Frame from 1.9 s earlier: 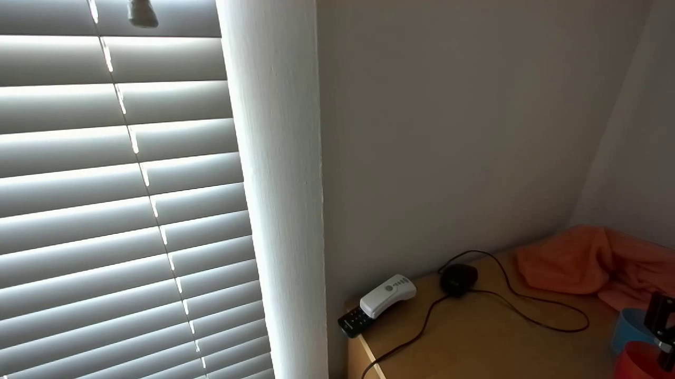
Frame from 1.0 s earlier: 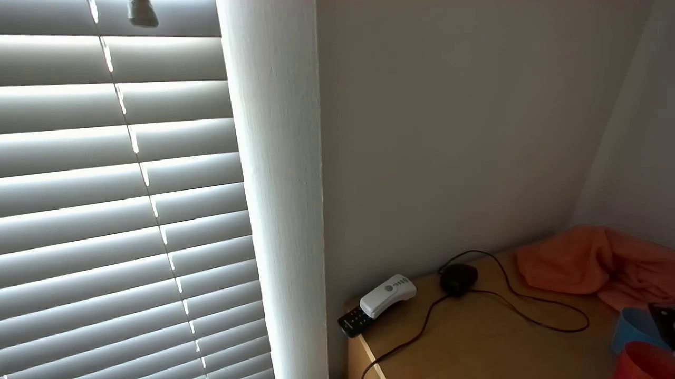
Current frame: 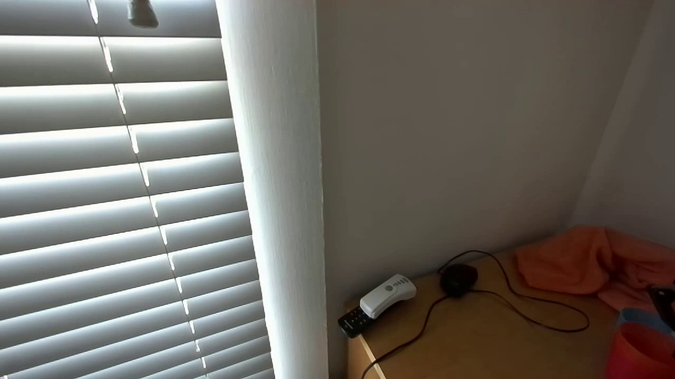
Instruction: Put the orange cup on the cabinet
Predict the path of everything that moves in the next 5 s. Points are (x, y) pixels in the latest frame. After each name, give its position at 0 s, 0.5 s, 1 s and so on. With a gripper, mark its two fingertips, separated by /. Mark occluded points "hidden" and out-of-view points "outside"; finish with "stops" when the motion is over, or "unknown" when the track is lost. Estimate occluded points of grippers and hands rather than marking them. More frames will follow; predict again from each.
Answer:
orange cup: (643, 354) (642, 352) (639, 350) (636, 337) (636, 314) hidden hidden hidden (598, 375) stops
pink cup: (636, 370) (636, 368) (632, 368) (628, 363) (624, 359) stops
black robot gripper: (674, 361)/(674, 365) (674, 358)/(674, 362) (673, 356)/(674, 361) (669, 342)/(674, 346) (670, 315)/(674, 320) (662, 327)/(667, 330) (649, 352)/(656, 354) (637, 377)/(645, 377) (619, 378)/(636, 378) (604, 366)/(649, 374) (591, 337)/(664, 362)

